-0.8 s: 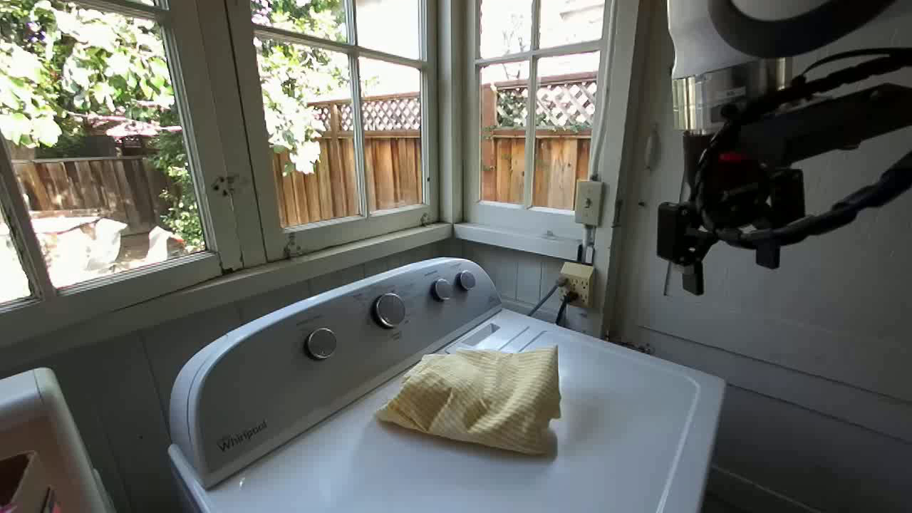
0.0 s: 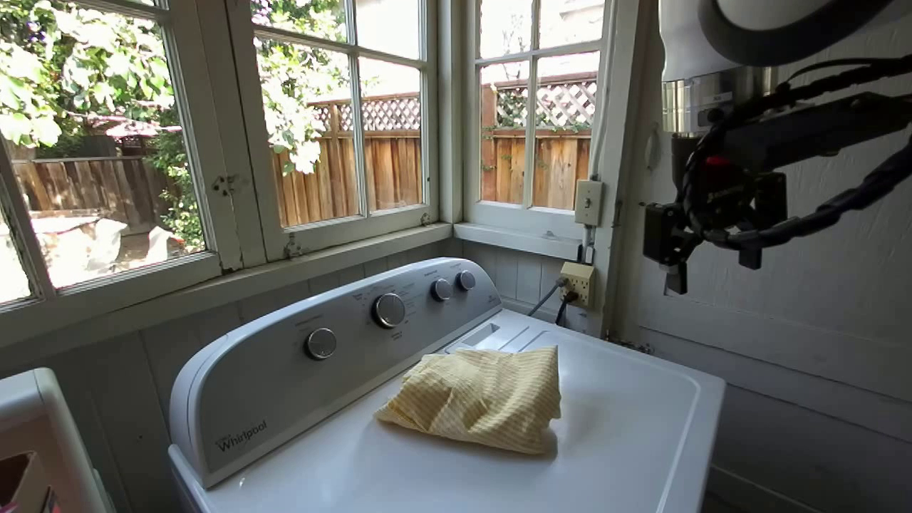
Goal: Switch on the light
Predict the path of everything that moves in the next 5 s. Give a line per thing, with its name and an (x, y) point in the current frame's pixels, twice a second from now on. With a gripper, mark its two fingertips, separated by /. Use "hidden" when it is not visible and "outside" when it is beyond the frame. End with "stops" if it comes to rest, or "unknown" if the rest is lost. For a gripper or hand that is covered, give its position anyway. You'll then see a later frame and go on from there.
gripper: (747, 266)/(682, 290) (663, 263)/(601, 273) (618, 230)/(562, 230) (602, 208)/(553, 206) (598, 188)/(555, 185) (595, 183)/(554, 180) (598, 185)/(558, 181) (588, 191)/(566, 189) (580, 188)/(579, 188) (584, 192)/(584, 192) (587, 198)/(586, 198)

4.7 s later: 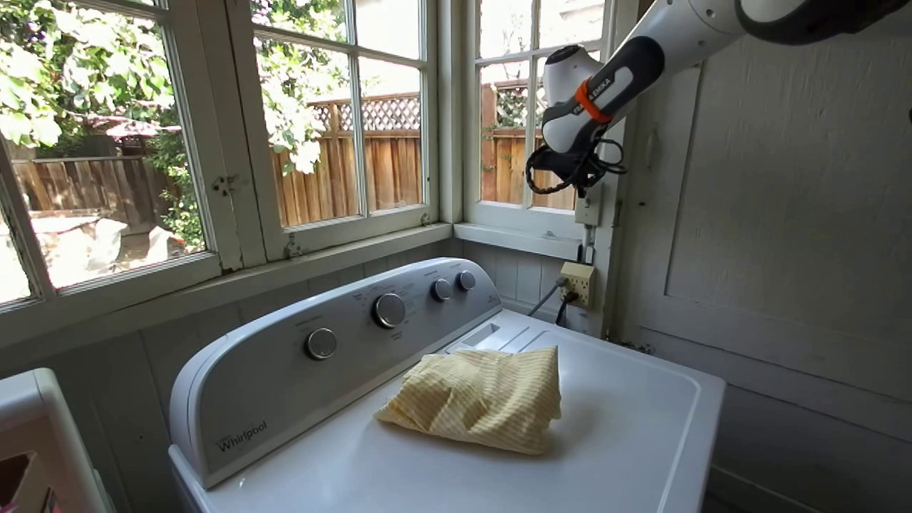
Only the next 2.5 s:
gripper: (585, 195)/(584, 195) (587, 200)/(587, 200) (586, 202)/(586, 202) (588, 222)/(588, 222) (590, 206)/(581, 207) (618, 184)/(584, 191)

